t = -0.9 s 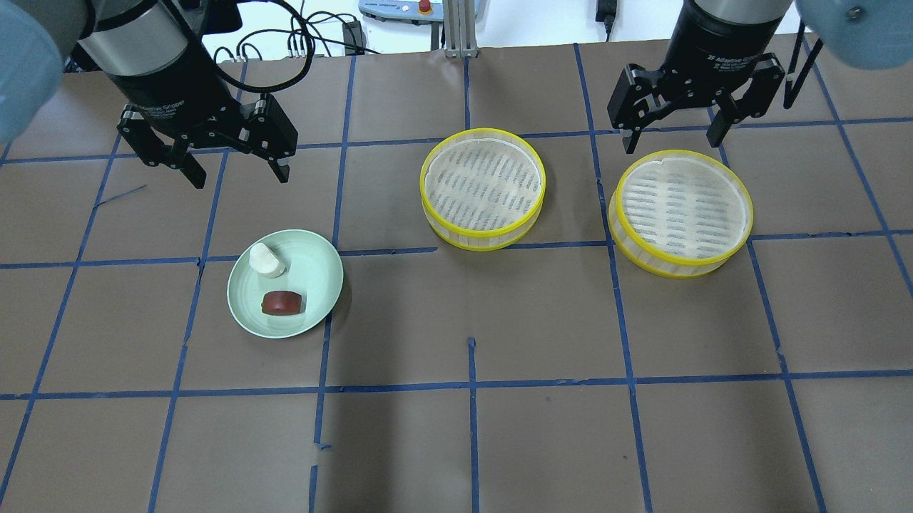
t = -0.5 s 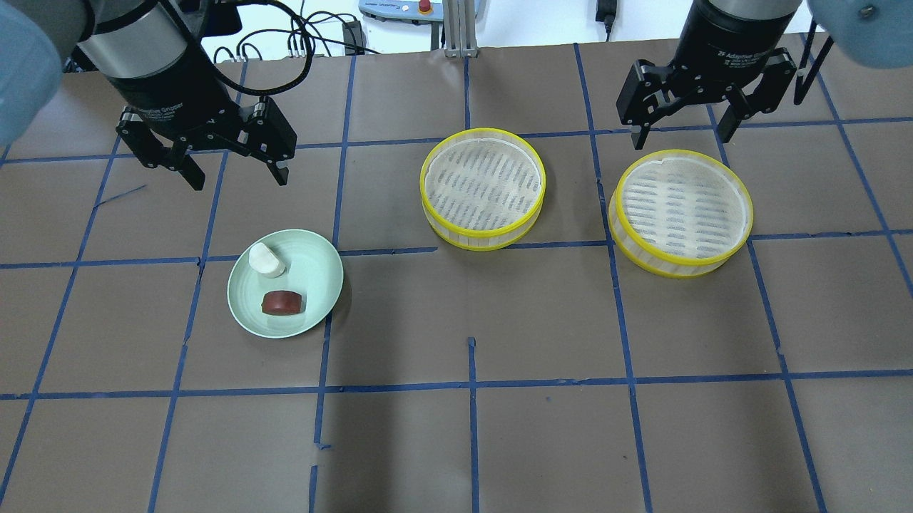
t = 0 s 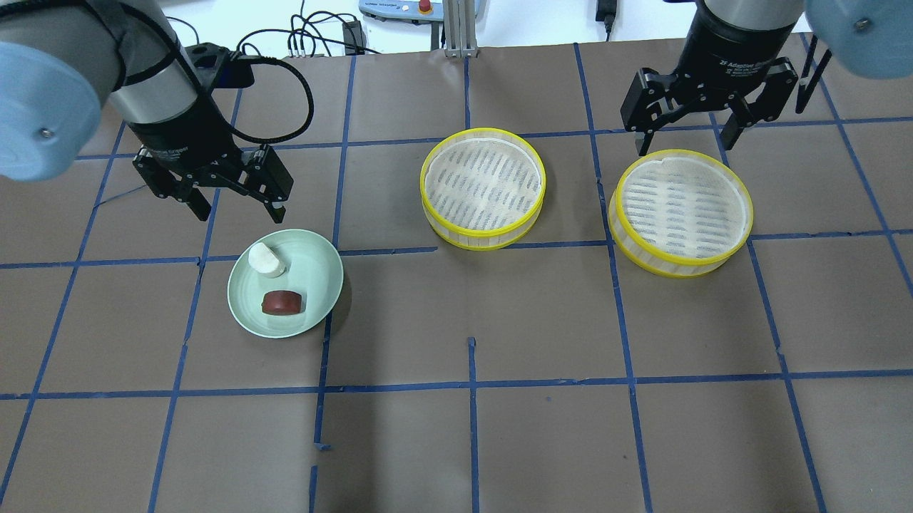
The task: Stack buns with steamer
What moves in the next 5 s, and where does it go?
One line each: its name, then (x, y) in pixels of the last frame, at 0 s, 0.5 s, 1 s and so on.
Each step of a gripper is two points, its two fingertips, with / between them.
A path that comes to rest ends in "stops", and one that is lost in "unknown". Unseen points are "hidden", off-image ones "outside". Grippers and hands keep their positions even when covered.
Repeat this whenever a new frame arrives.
white bun: (265, 259) (265, 259) (265, 259) (266, 261) (269, 258) (328, 232) (421, 189) (463, 172) (486, 170) (501, 170) hidden
yellow-rimmed steamer basket: (680, 212) (680, 212) (680, 212) (680, 212) (680, 212) (680, 212) (680, 212) (680, 196) (680, 165) (636, 138) (534, 140)
robot's left gripper: (213, 218)/(280, 220) (235, 245)/(288, 246) (242, 266)/(285, 265) (255, 265)/(281, 266) (267, 258)/(271, 258) (335, 223)/(337, 221) (432, 185)/(434, 182) (448, 173)/(461, 142) (408, 201)/(438, 157) (305, 261)/(356, 244) (249, 277)/(302, 276)
robot's right gripper: (641, 150)/(718, 146) (660, 142)/(736, 141) (703, 140)/(775, 139) (718, 150)/(780, 149) (724, 175)/(779, 176) (719, 199)/(771, 201) (723, 212)/(768, 214) (736, 216)/(747, 217) (758, 180)/(762, 180) (710, 135)/(715, 135) (594, 149)/(599, 150)

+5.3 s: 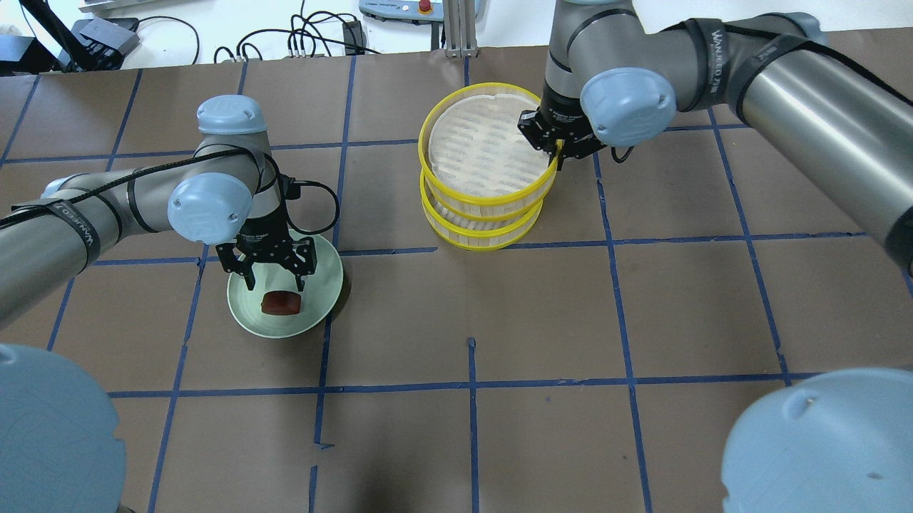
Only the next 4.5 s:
brown bun: (281, 302) (291, 295) (337, 250) (400, 190) (449, 141) (474, 174) (496, 208) stops
yellow-rimmed steamer basket: (488, 151) (478, 167) (481, 170) stops
robot's left gripper: (254, 287)/(301, 288) (280, 293)/(300, 293) (331, 243)/(339, 240) (408, 175)/(410, 170) (435, 126)/(437, 120) (420, 142)/(428, 105) (362, 164)/(400, 121) (266, 147)/(329, 130) (215, 124)/(287, 122) (236, 154)/(304, 154)
robot's right gripper: (555, 164)/(560, 165) (539, 181)/(544, 182) (542, 183)/(546, 184) (537, 185)/(554, 188) (532, 171)/(573, 179) (546, 161)/(587, 168) (547, 152)/(590, 161) (589, 125)/(645, 133) (641, 149)/(713, 147) (644, 162)/(722, 160)

